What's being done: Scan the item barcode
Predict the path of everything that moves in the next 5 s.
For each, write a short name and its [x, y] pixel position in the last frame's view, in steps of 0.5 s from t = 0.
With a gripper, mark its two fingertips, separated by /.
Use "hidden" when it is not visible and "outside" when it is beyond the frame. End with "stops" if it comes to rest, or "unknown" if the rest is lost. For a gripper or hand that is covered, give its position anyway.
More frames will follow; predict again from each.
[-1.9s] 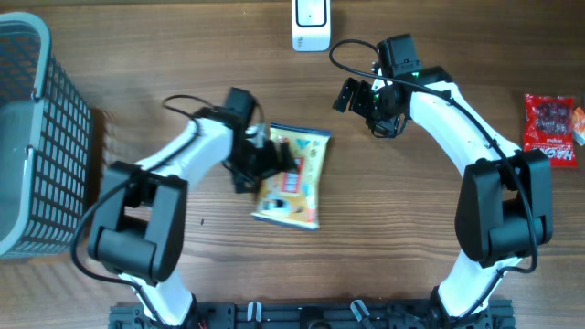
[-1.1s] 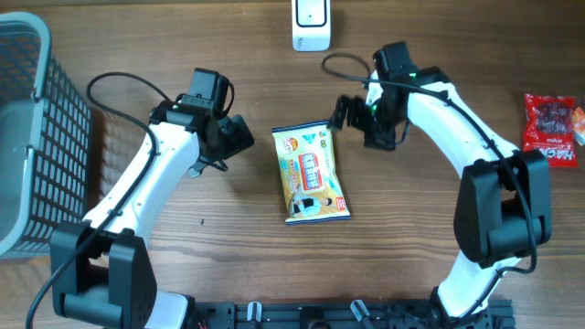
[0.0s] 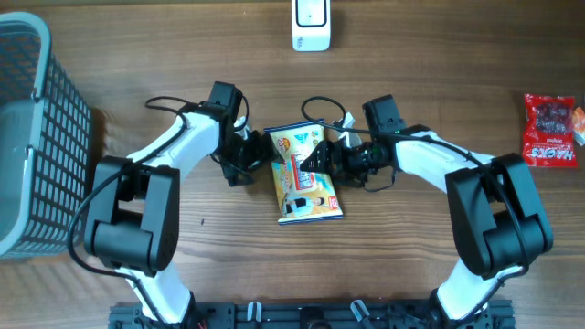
yellow wet wipes pack: [303, 172] [311, 171] [315, 168] [324, 139] [332, 146] [322, 143] [323, 143] [304, 152] stops
robot's left gripper: [256, 180]/[283, 163] [288, 176]/[305, 167] [291, 175]/[313, 162] [231, 153]/[266, 132] [211, 157]/[250, 137] [267, 168]/[300, 154] [287, 160]/[315, 148] [291, 158]/[317, 147] [225, 163]/[258, 144] [248, 173]/[257, 169] [254, 187]/[258, 186]
robot's right gripper: [302, 169]/[326, 180] [307, 174]/[323, 184] [318, 179]/[319, 179] [332, 149]/[332, 150] [336, 155]/[337, 156] [327, 153]/[327, 154] [323, 152]/[325, 157] [331, 159]/[357, 173] [349, 134]/[380, 146] [314, 141]/[315, 141] [307, 160]/[307, 161]

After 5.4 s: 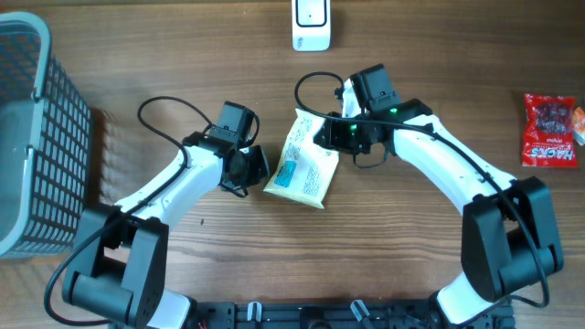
yellow wet wipes pack: [306, 159] [306, 159] [306, 160] [313, 159] [322, 157] [326, 155] [327, 153] stops
robot's left gripper: [259, 176]/[260, 176] [264, 179]/[264, 179] [255, 183]/[271, 178] [261, 181]/[291, 166] [297, 182]/[297, 182] [288, 162]/[288, 162] [263, 163]/[268, 157] [268, 184]/[302, 168] [311, 185]/[331, 171] [311, 186]/[327, 175] [317, 186]/[333, 176]
robot's right gripper: [313, 138]/[326, 141] [324, 136]/[328, 137] [338, 132]/[380, 140] [326, 153]/[364, 163] [338, 152]/[374, 165] [354, 153]/[392, 164] [351, 173]/[390, 182] [337, 150]/[379, 153] [354, 144]/[397, 150] [375, 159]/[375, 159] [354, 170]/[355, 170]

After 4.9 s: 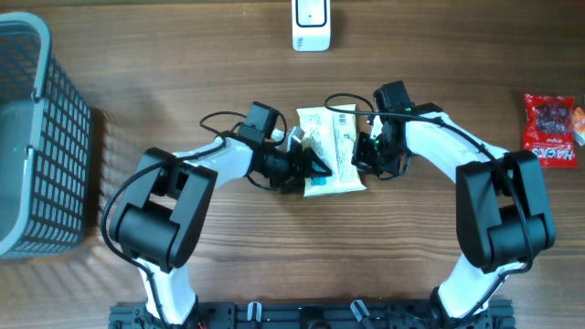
yellow wet wipes pack: [331, 151] [321, 149] [258, 130] [243, 133] [267, 148] [239, 118] [239, 118] [267, 143] [282, 156] stops
robot's left gripper: [315, 186]/[331, 175] [323, 183]/[323, 183] [252, 165]/[252, 165] [230, 169]/[231, 169] [281, 188]/[282, 188] [212, 144]/[212, 144] [210, 156]/[210, 156] [278, 177]/[283, 178] [279, 161]/[326, 160] [185, 152]/[234, 130] [147, 158]/[188, 127]
robot's right gripper: [355, 168]/[355, 168] [360, 184]/[360, 184] [383, 157]/[383, 157] [385, 151]/[385, 151] [384, 151]/[386, 151] [385, 151]/[386, 152] [385, 151]/[385, 151] [416, 155]/[421, 157] [373, 138]/[398, 146] [292, 143]/[328, 150] [269, 187]/[305, 201]

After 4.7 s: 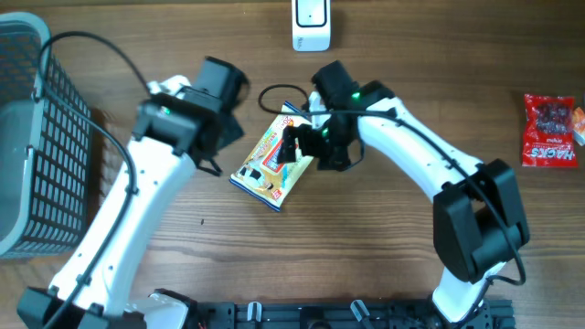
yellow wet wipes pack: [282, 156] [282, 156] [281, 154] [279, 149] [288, 139] [310, 121] [308, 126] [311, 132] [314, 123] [310, 85] [305, 47]
robot's left gripper: [173, 152]/[219, 127] [149, 157]/[189, 126] [149, 157]/[191, 129] [154, 167]/[196, 141] [161, 163]/[202, 137] [199, 173]/[235, 148] [266, 164]/[289, 144] [297, 168]/[298, 167] [297, 169]/[297, 169] [292, 170]/[308, 156] [247, 164]/[276, 142]
robot's right gripper: [279, 160]/[317, 166] [259, 179]/[293, 195] [250, 174]/[282, 194] [275, 182]/[276, 183] [307, 163]/[307, 163] [317, 141]/[317, 141] [310, 148]/[311, 148] [307, 154]/[325, 158] [311, 150]/[347, 159] [319, 163]/[320, 164] [311, 80]/[312, 81]

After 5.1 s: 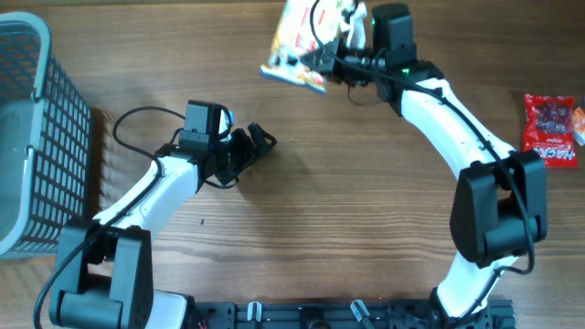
yellow wet wipes pack: [304, 37] [299, 11] [311, 9] [411, 45] [539, 90] [551, 77] [548, 72] stops
robot's right gripper: [300, 55]/[301, 56] [293, 21]/[293, 22] [303, 27]/[304, 28] [406, 51]/[407, 52] [559, 90]/[560, 104] outside [510, 124]/[540, 163] [454, 194]/[472, 240] [498, 147]/[513, 190] [471, 137]/[504, 168] [426, 168]/[466, 167]

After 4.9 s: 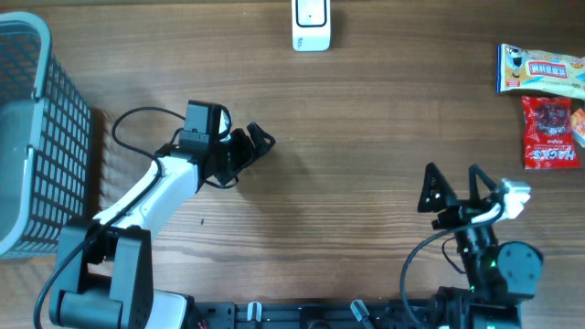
robot's left gripper: [244, 164]/[272, 142] [244, 164]/[272, 142] [244, 164]/[272, 142] [244, 164]/[272, 142] [244, 164]/[272, 142] [244, 164]/[272, 142] [244, 164]/[272, 142] [241, 170]/[270, 147] [231, 170]/[268, 175] [189, 174]/[232, 183] [170, 174]/[216, 180]
robot's right gripper: [430, 164]/[470, 166] [414, 170]/[457, 162] [419, 169]/[466, 165] [424, 168]/[475, 165] stops

